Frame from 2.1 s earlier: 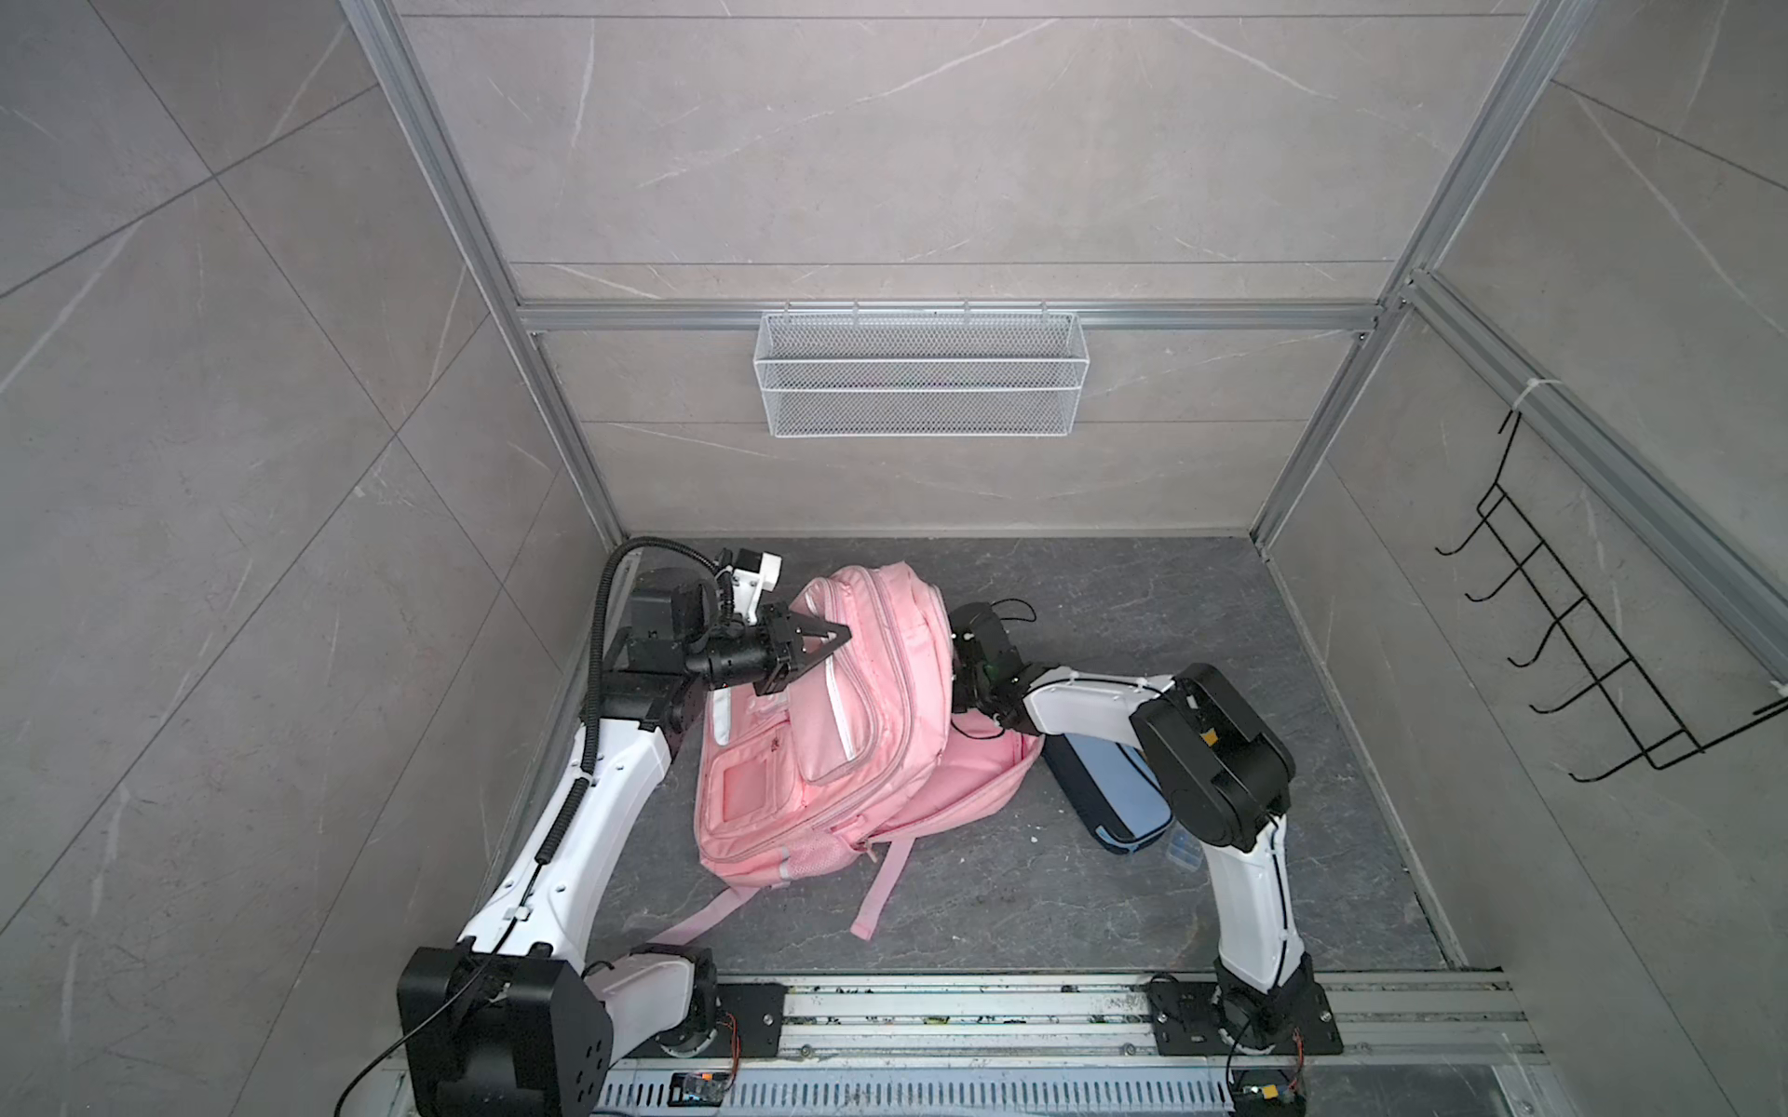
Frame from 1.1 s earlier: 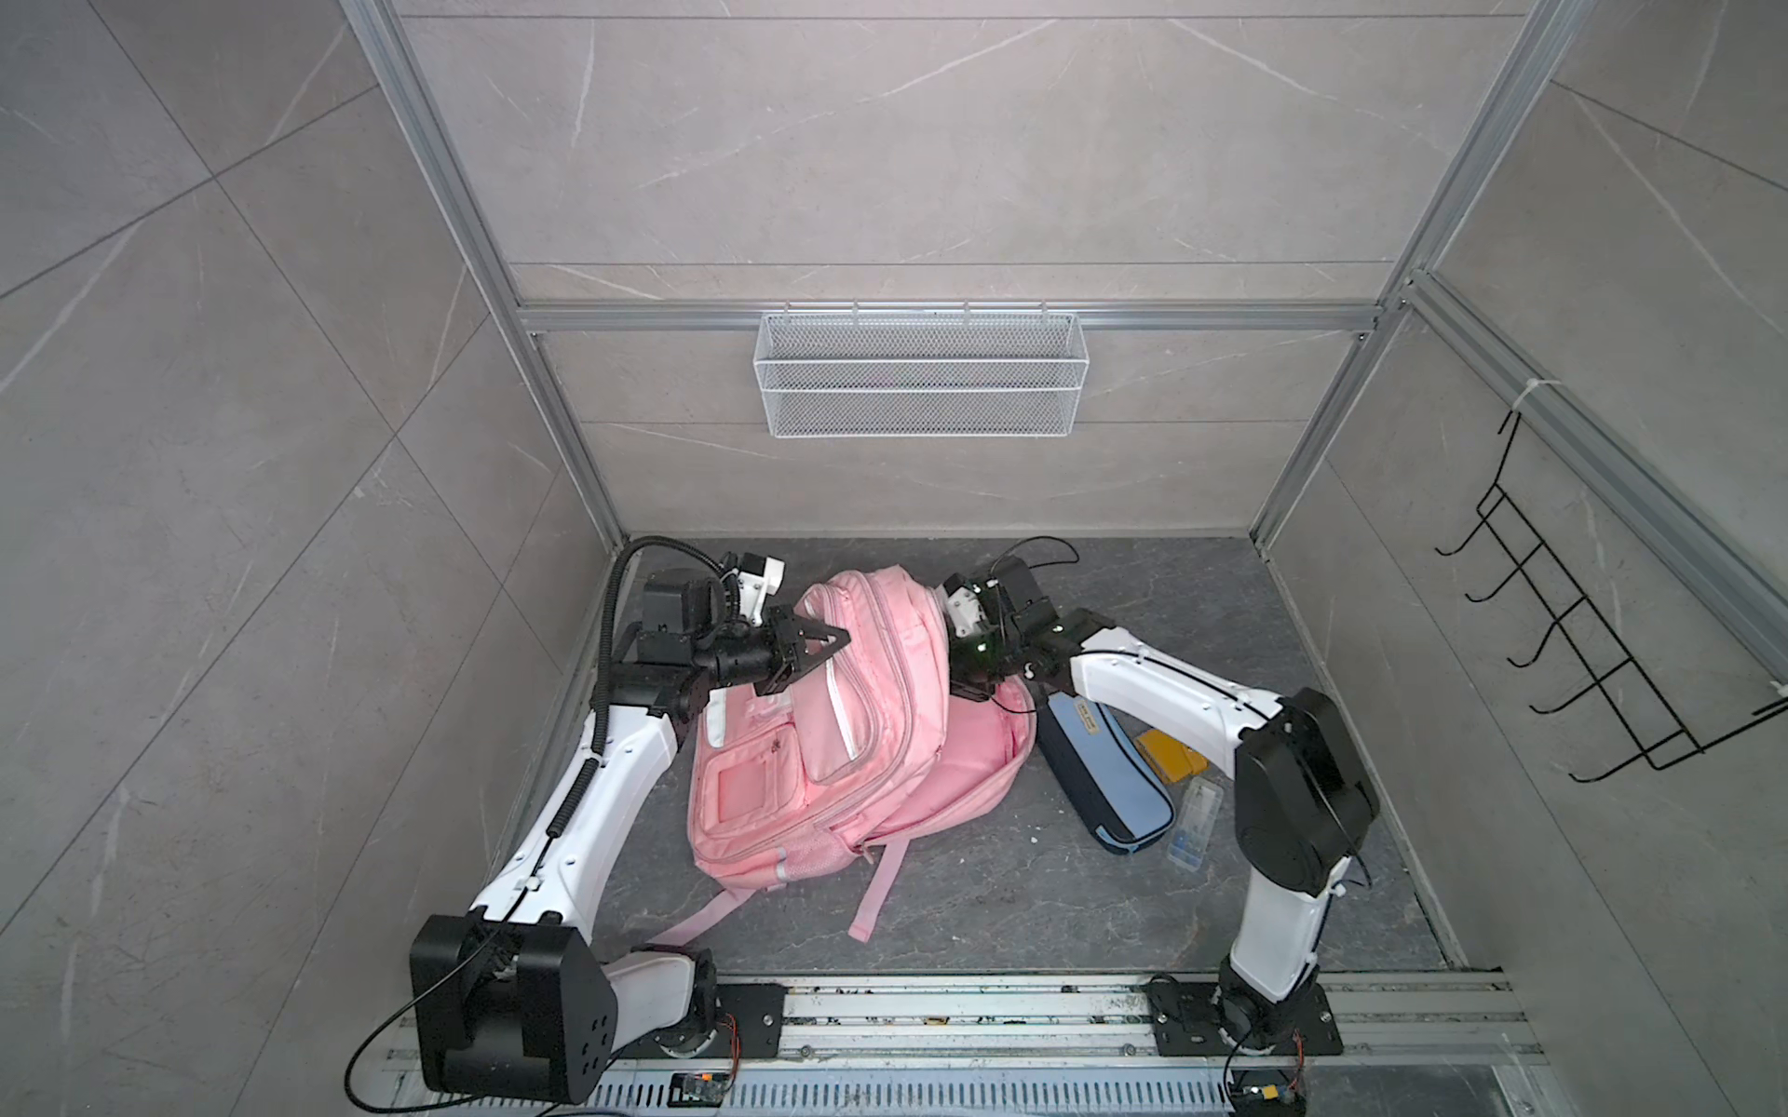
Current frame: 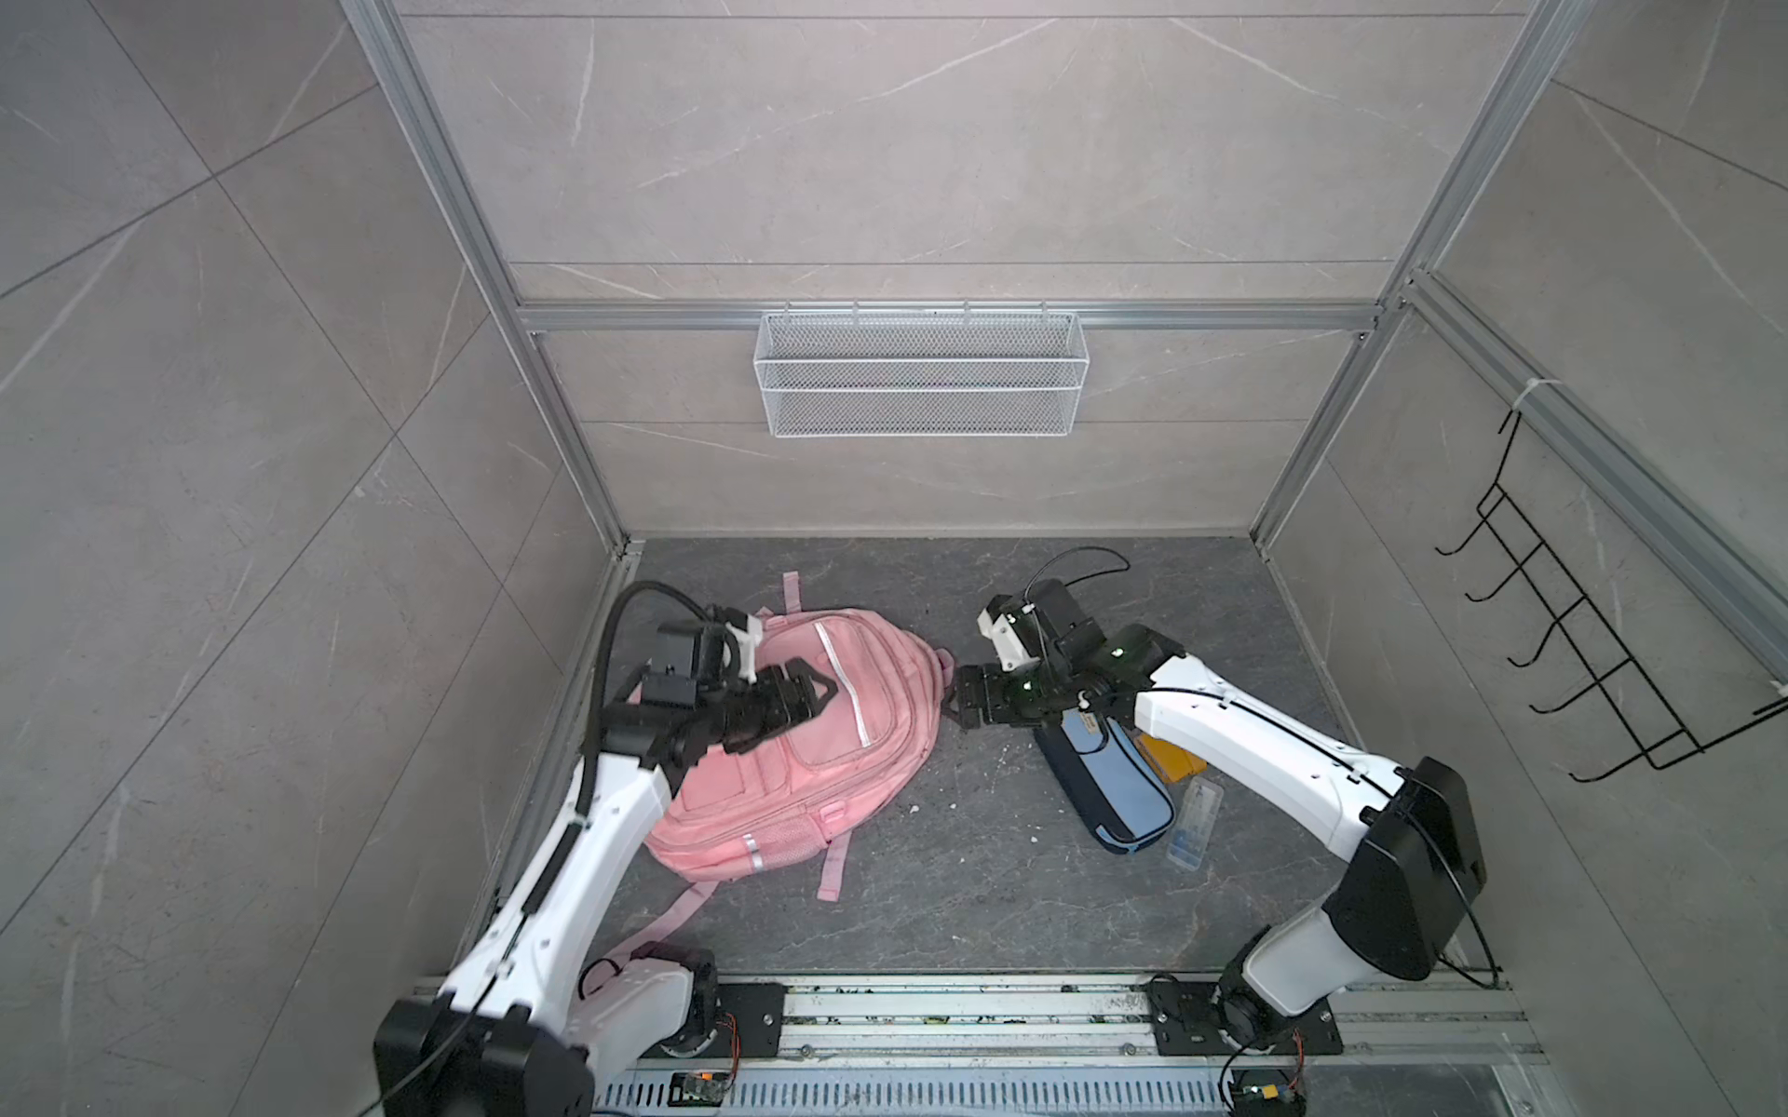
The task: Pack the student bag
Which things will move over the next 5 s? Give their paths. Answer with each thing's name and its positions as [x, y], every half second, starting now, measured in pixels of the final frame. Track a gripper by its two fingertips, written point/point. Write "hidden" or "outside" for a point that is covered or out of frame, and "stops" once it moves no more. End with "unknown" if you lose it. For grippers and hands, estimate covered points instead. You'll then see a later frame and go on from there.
pink backpack: [791, 740] [782, 734] [782, 734] [785, 726] [811, 685] [849, 674] [861, 666] stops
robot's left gripper: [791, 712]/[835, 689] [774, 885]/[813, 837] [758, 888]/[788, 833] [779, 833]/[779, 833] [819, 758]/[819, 758] [843, 753]/[843, 752] [846, 738]/[846, 737] [848, 727]/[848, 727] [851, 723]/[852, 723] [855, 719]/[855, 719] [830, 717]/[830, 717]
robot's right gripper: [943, 709]/[999, 709] [906, 730]/[964, 723] [902, 727]/[959, 719] [917, 763]/[972, 750] [910, 810]/[951, 781] [886, 782]/[919, 761] [883, 754]/[905, 744] [871, 748]/[898, 734] [878, 742]/[893, 734] [884, 732]/[887, 731] [912, 731]/[916, 729]

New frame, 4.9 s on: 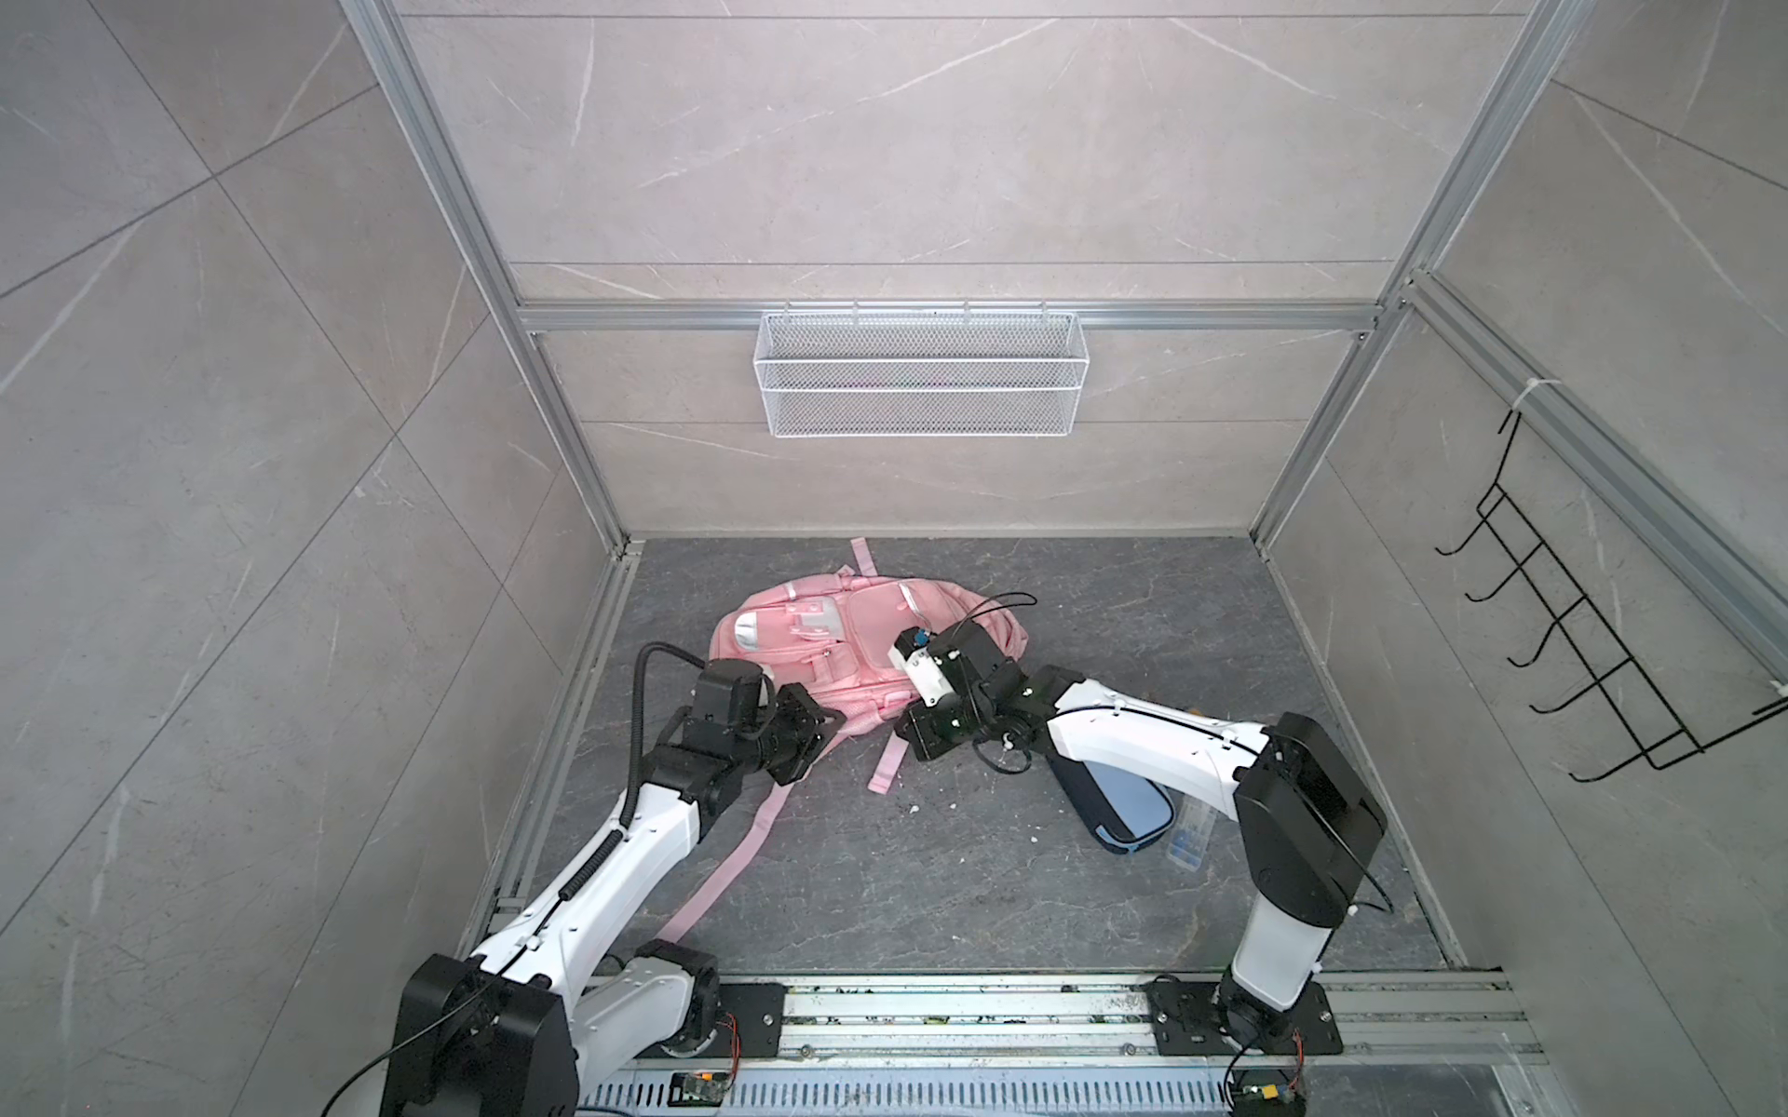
pink backpack: [861, 653] [848, 657] [838, 656] [824, 668] [820, 674] [827, 682] [827, 686] [836, 680] stops
robot's left gripper: [841, 716]/[841, 716] [791, 728]/[791, 728] [757, 715]/[800, 668] [780, 812]/[825, 764] [822, 808]/[848, 770] [843, 784]/[843, 783] [822, 776]/[823, 775] [805, 755]/[807, 754] [773, 762]/[810, 731] [810, 802]/[838, 766] [839, 788]/[840, 787]
robot's right gripper: [899, 729]/[902, 728] [975, 723]/[979, 723] [948, 740]/[951, 739] [865, 799]/[868, 796] [863, 815]/[865, 812] [878, 826]/[881, 823] [939, 788]/[943, 785] [953, 771]/[956, 769] [905, 784]/[908, 781] [874, 801]/[877, 798] [885, 810]/[887, 807]

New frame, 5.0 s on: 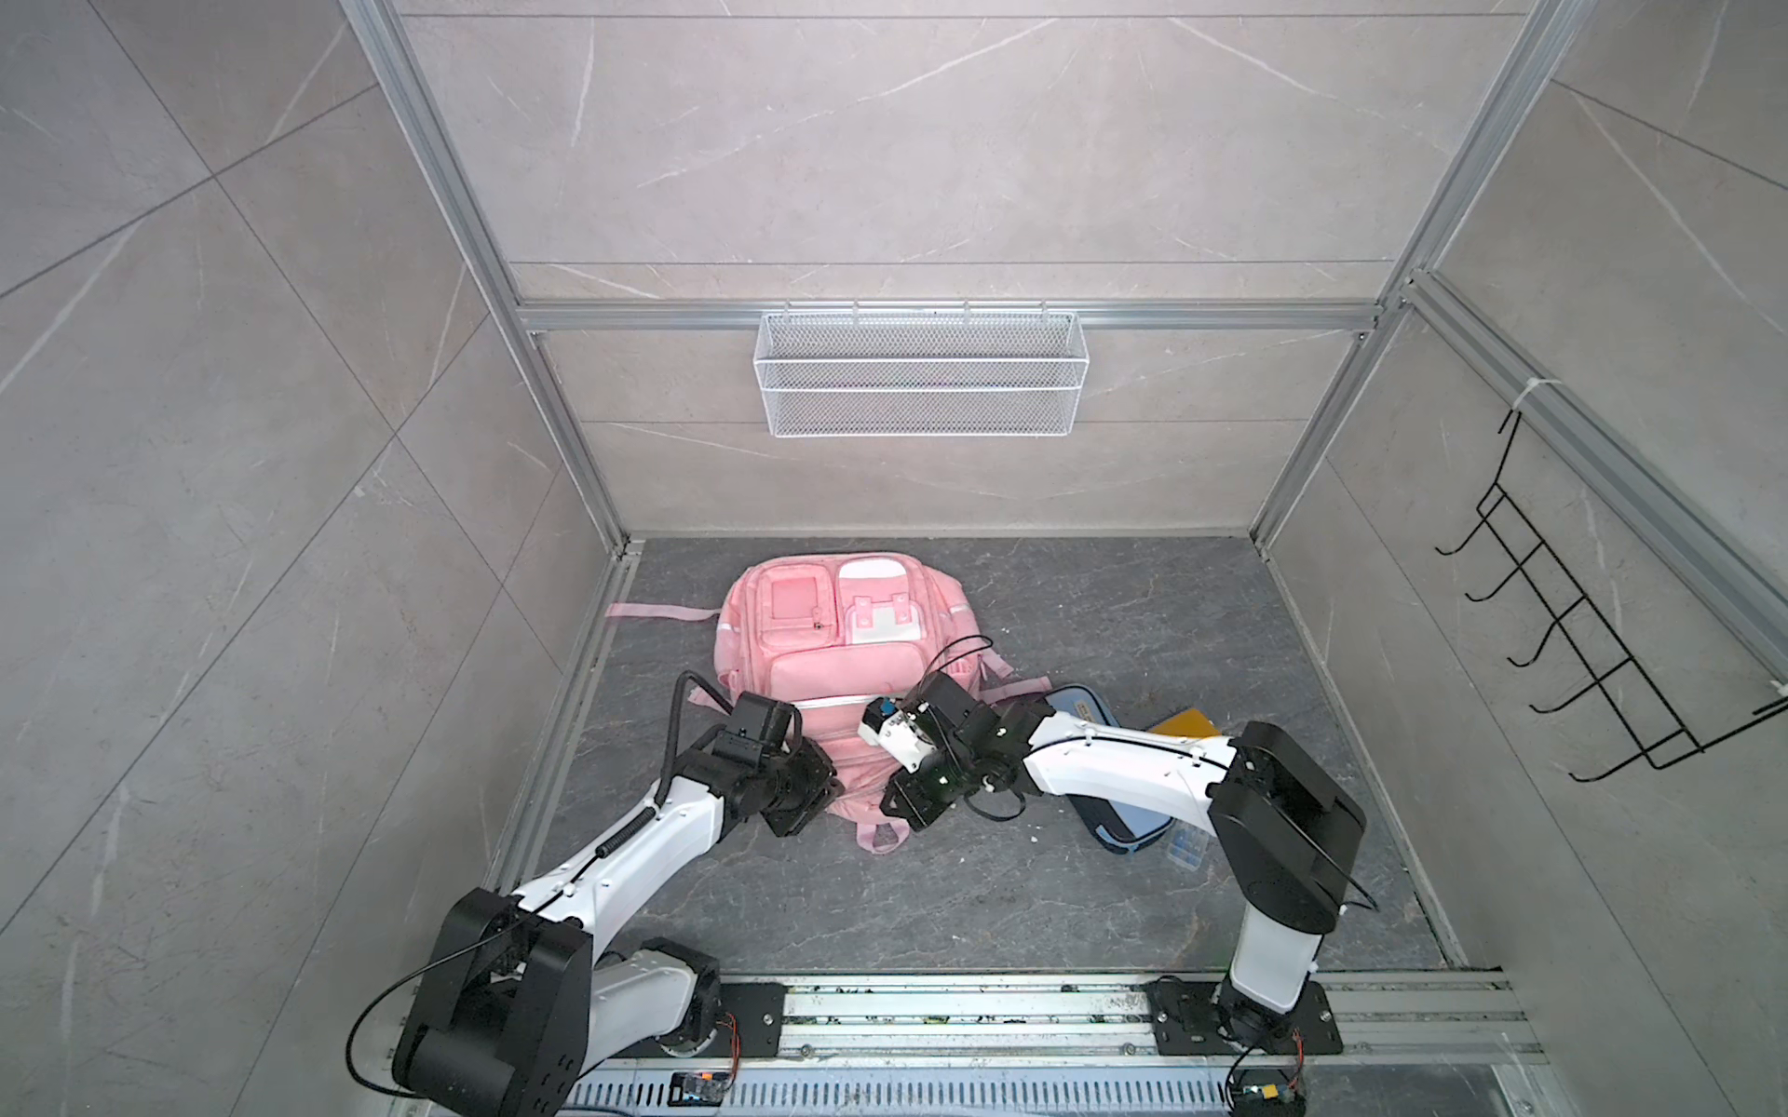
robot's left gripper: [839, 788]/[840, 787] [823, 765]/[823, 764] [789, 769]/[790, 768] [791, 775]/[792, 774] [793, 781]/[793, 780] stops
robot's right gripper: [885, 810]/[887, 807] [939, 771]/[942, 769] [976, 752]/[980, 750] [990, 730]/[994, 729] [991, 742]/[1009, 735] [995, 705]/[1029, 685] [967, 705]/[1002, 670] [953, 703]/[984, 670] [947, 706]/[966, 685] [938, 733]/[950, 719] [936, 738]/[949, 723]

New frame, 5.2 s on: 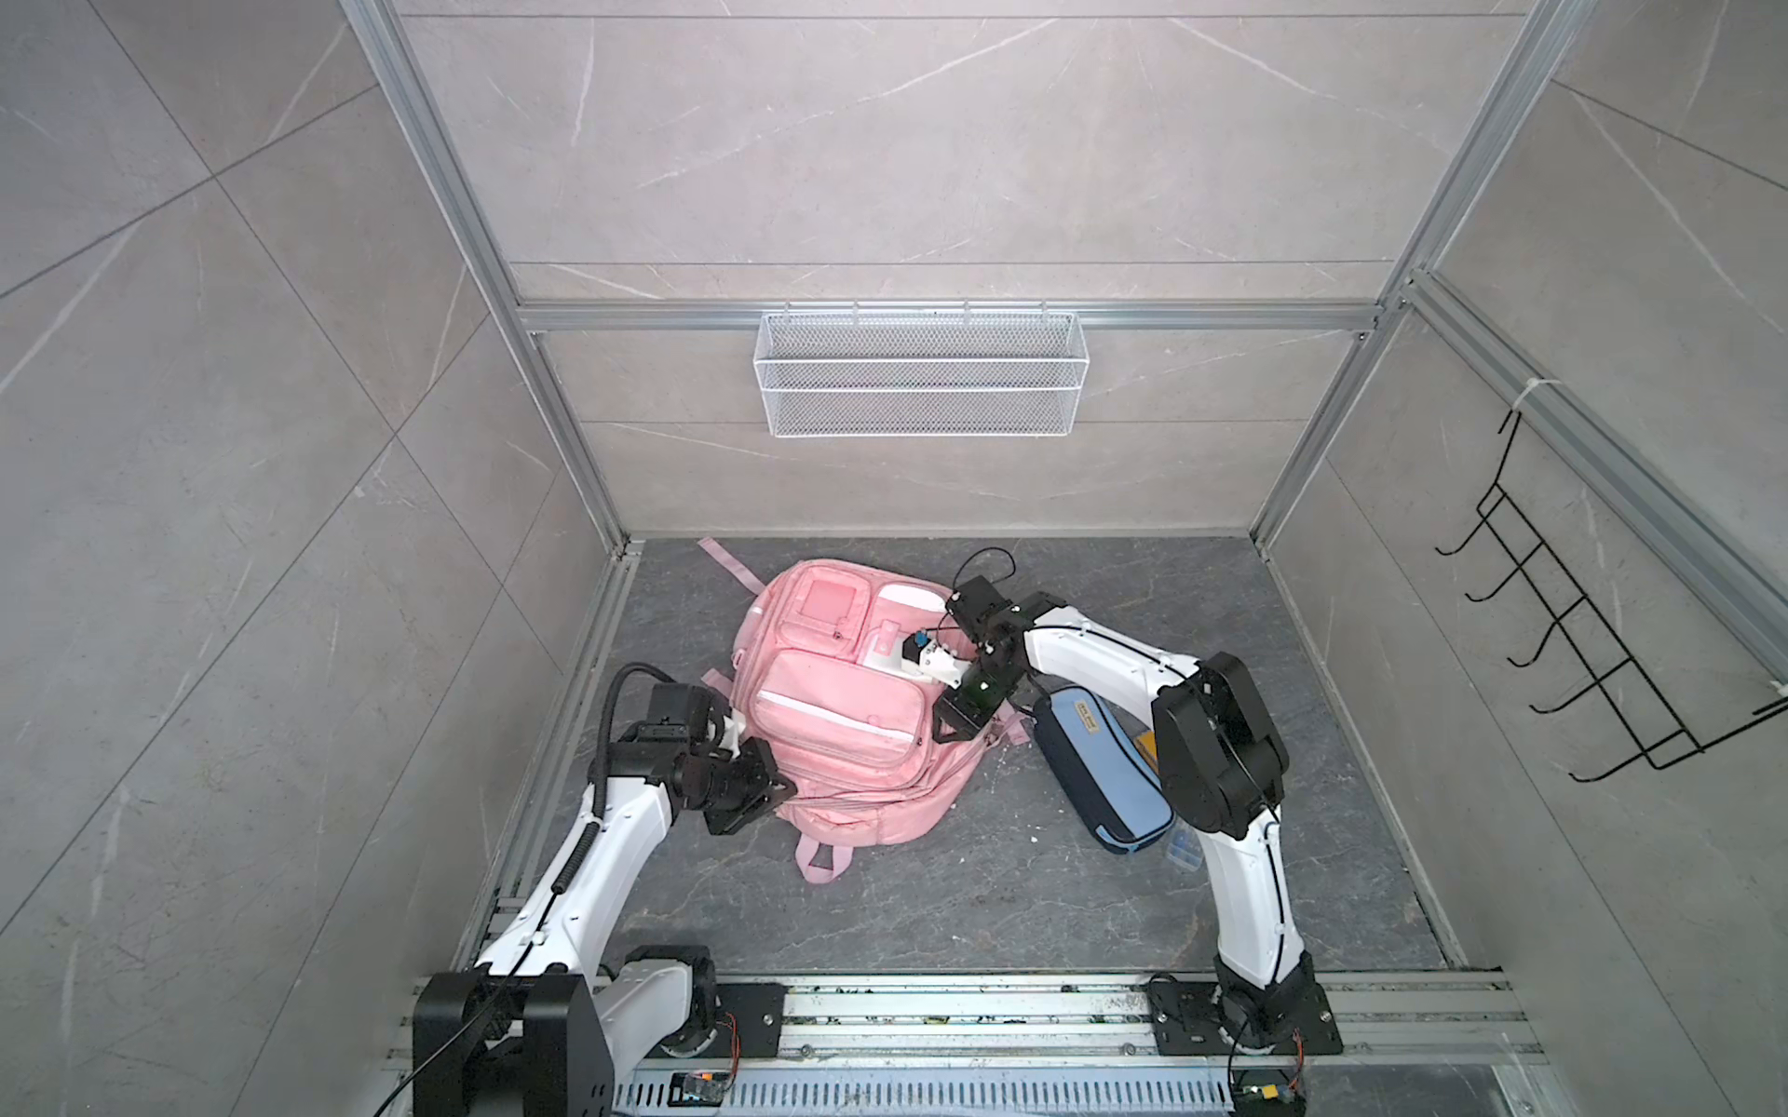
robot's left gripper: [795, 790]/[796, 790] [796, 789]/[796, 788] [797, 789]/[798, 789] [798, 791]/[799, 790] [798, 791]/[799, 791] [797, 798]/[798, 798] [797, 797]/[798, 796] [797, 797]/[798, 796] [815, 810]/[815, 809] [823, 760]/[861, 764] [869, 760]/[907, 785]
robot's right gripper: [936, 741]/[950, 723] [936, 717]/[950, 706] [944, 710]/[955, 704] [956, 710]/[957, 708] [956, 709]/[957, 707] [954, 731]/[955, 729] [959, 746]/[967, 739] [955, 737]/[957, 736] [972, 721]/[975, 719] [984, 719]/[987, 717] [987, 715]/[990, 713]

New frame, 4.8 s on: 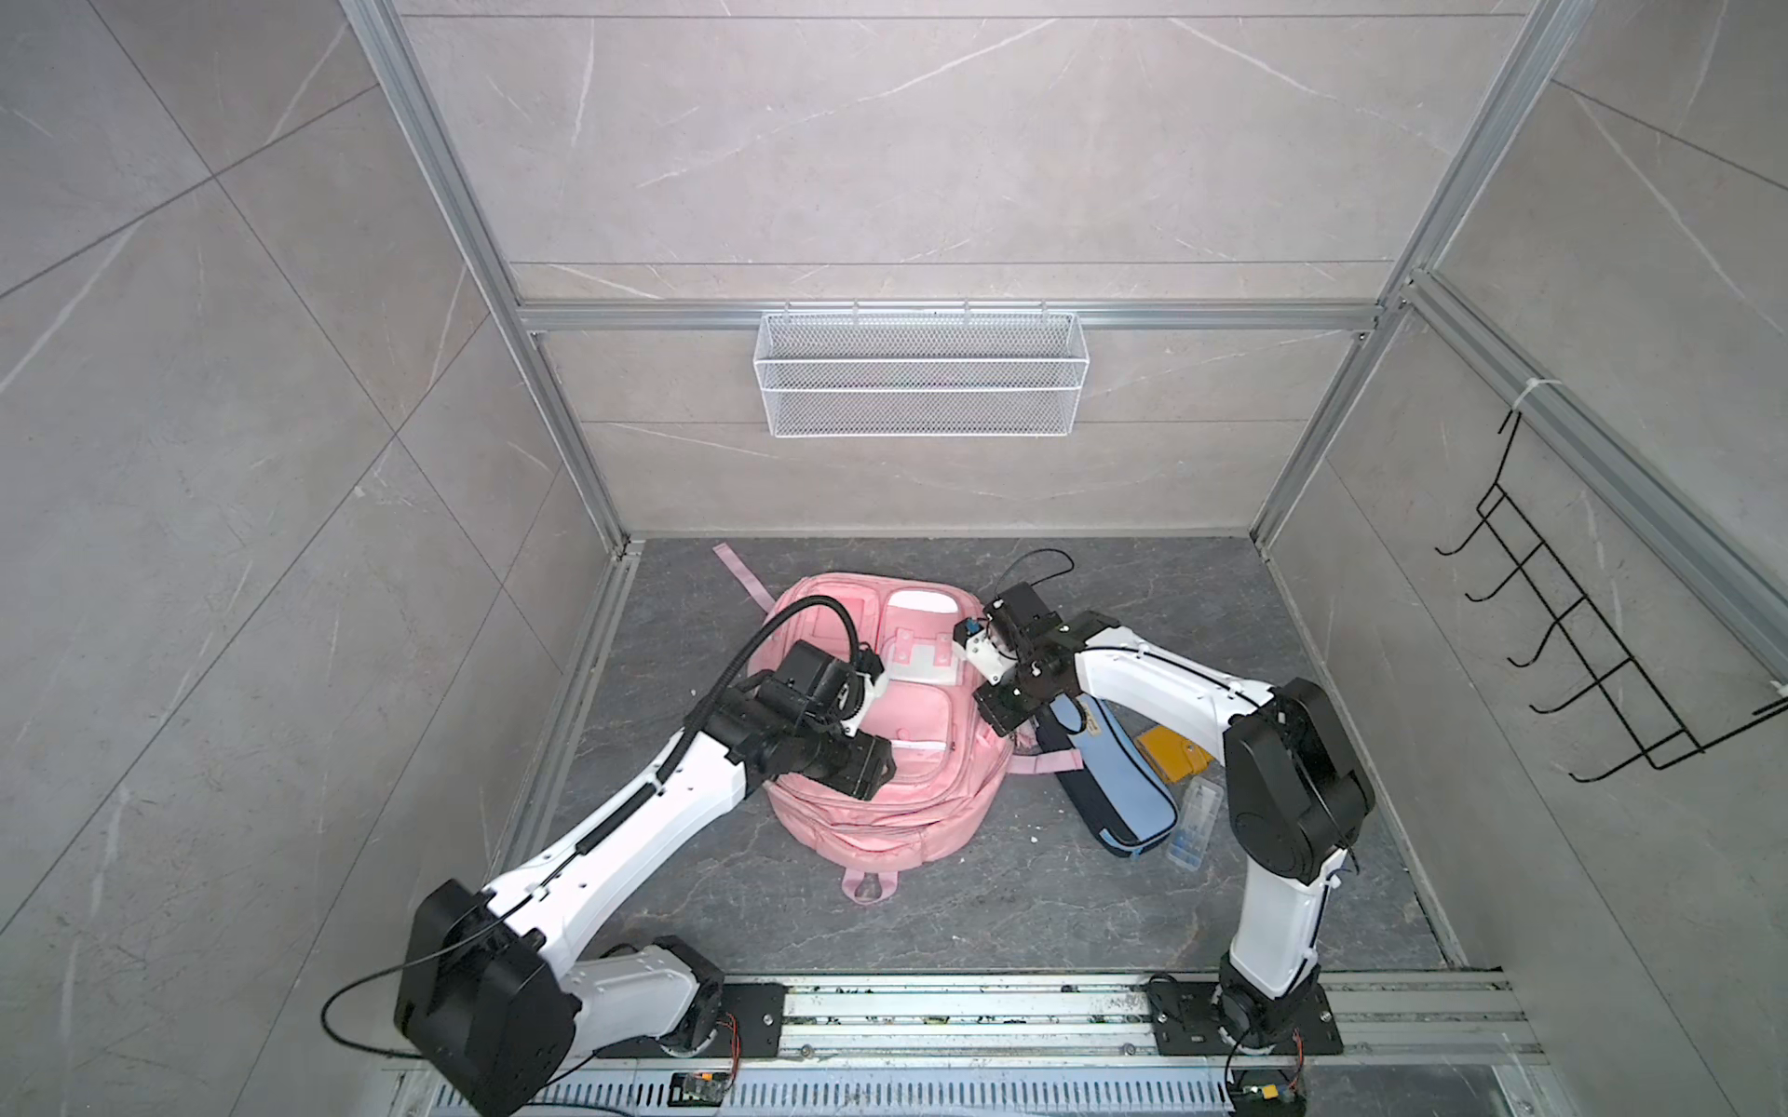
pink backpack: [883, 718] [883, 718] [883, 718] [885, 718] [871, 718] [828, 734] [816, 731] [816, 712] [825, 700] [834, 687] [833, 682]
robot's left gripper: [856, 755]/[894, 771] [870, 761]/[902, 793] [875, 768]/[876, 769] [890, 756]/[891, 756] [871, 740]/[872, 740] [857, 757]/[857, 756] [892, 714]/[893, 714] [893, 653]/[893, 652] [897, 622]/[897, 621] [912, 595]/[912, 595] [913, 596]/[913, 595]
robot's right gripper: [987, 717]/[989, 715] [986, 716]/[989, 714] [984, 718]/[987, 716] [987, 746]/[990, 744] [935, 789]/[938, 787] [924, 754]/[927, 752] [935, 740]/[937, 737] [912, 777]/[914, 775] [886, 771]/[889, 769] [852, 751]/[854, 749] [835, 751]/[838, 750]

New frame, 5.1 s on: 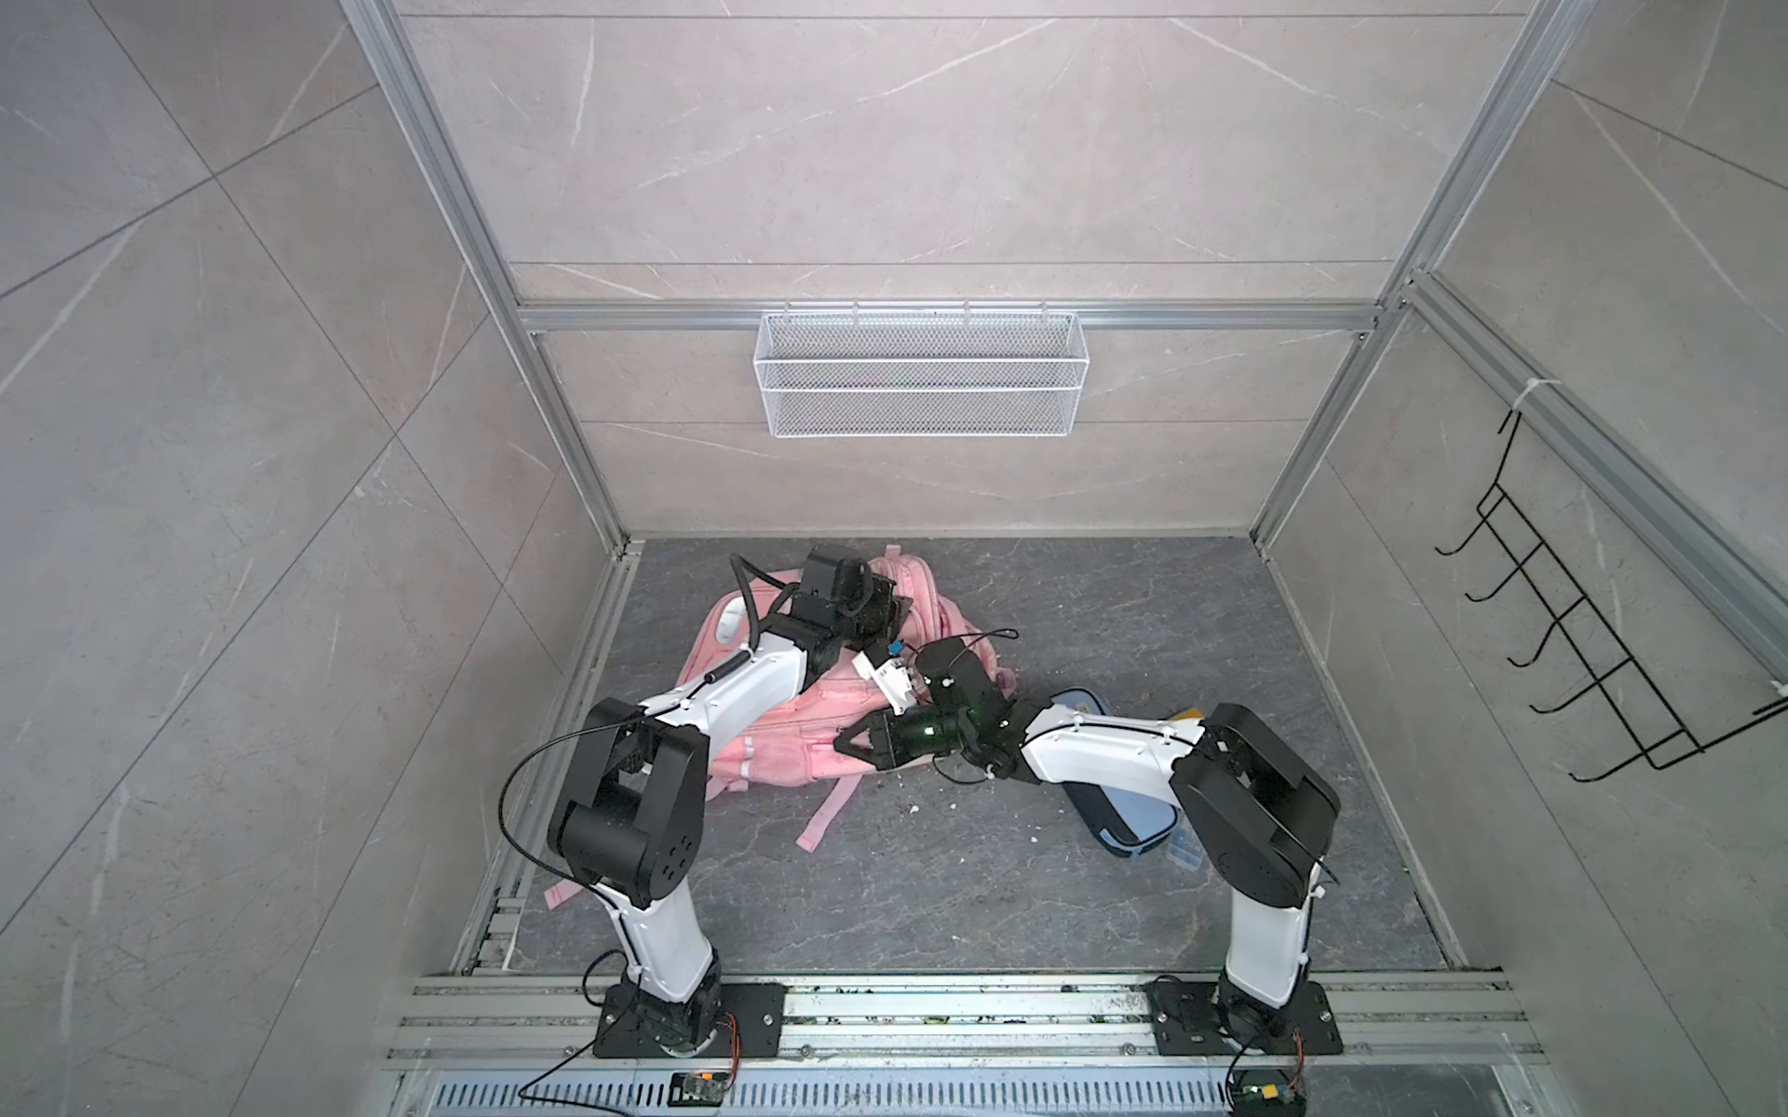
pink backpack: [832, 681] [829, 681] [827, 681] [838, 681] [841, 693] [836, 702] [842, 713] [844, 715] [845, 719] [849, 727] [862, 727]
blue pencil case: [1106, 774] [1106, 774] [1106, 774] [1106, 774] [1106, 774] [1106, 774] [1102, 774] [1083, 776] [1050, 754] [1004, 724] [940, 708]
robot's left gripper: [913, 597]/[913, 596] [907, 598]/[907, 597] [911, 598]/[911, 597] [921, 602]/[921, 602] [913, 632]/[913, 631] [918, 673]/[918, 673] [927, 700]/[928, 700] [925, 704]/[926, 703] [911, 679]/[912, 678] [898, 664]/[899, 664] [906, 645]/[907, 644]
robot's right gripper: [832, 750]/[834, 749] [828, 751]/[831, 751] [832, 745]/[835, 745] [882, 750]/[895, 749] [1038, 678]/[1074, 690] [1100, 722]/[1144, 740] [1096, 756]/[1140, 768] [1098, 769]/[1113, 774] [1090, 741]/[1093, 743] [1052, 710]/[1055, 712] [979, 713]/[982, 715]

